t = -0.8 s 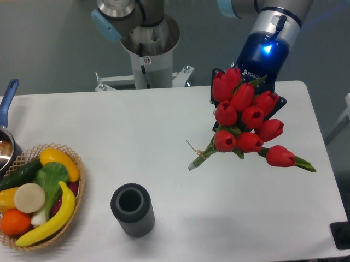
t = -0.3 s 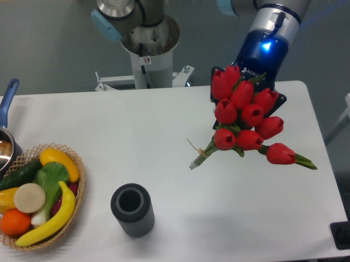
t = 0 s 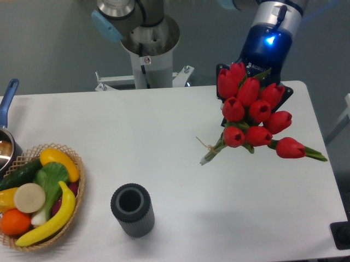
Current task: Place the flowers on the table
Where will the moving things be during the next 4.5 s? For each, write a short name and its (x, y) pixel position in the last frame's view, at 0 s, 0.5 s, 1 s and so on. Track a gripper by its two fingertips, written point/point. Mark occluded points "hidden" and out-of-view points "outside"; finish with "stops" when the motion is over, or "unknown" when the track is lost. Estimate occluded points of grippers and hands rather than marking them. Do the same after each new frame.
bouquet of red tulips: (256, 119) (270, 116) (261, 124) (244, 141) (228, 156) (212, 170) (204, 174) stops
gripper: (246, 134)/(224, 126) (264, 126)/(242, 122) (265, 124)/(245, 122) (256, 130)/(240, 127) (241, 142)/(227, 138) (225, 163)/(212, 156) (215, 172)/(202, 165) (221, 178)/(196, 163) (261, 170)/(227, 157) (283, 124)/(254, 103)

